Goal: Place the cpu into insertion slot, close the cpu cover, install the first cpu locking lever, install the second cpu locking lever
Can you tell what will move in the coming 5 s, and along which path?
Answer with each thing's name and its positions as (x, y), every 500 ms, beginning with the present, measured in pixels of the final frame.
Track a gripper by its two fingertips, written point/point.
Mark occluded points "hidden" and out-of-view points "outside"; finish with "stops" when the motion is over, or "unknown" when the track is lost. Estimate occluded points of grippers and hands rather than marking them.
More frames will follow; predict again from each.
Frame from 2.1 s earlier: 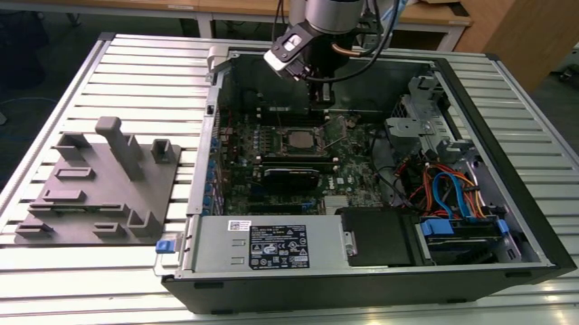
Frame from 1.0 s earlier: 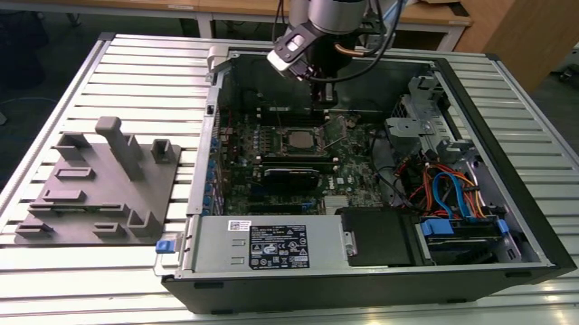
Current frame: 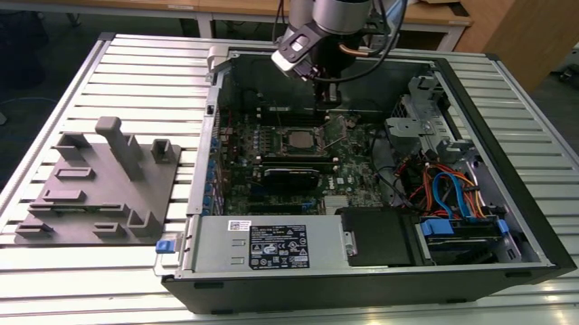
gripper: (318, 123)/(318, 123) (319, 123)/(319, 123) (320, 123)/(320, 123) (321, 123)/(321, 123) (323, 123)/(323, 123) (324, 123)/(323, 123) (325, 123)/(325, 123) (326, 123)/(326, 123) (328, 123)/(328, 123) stops

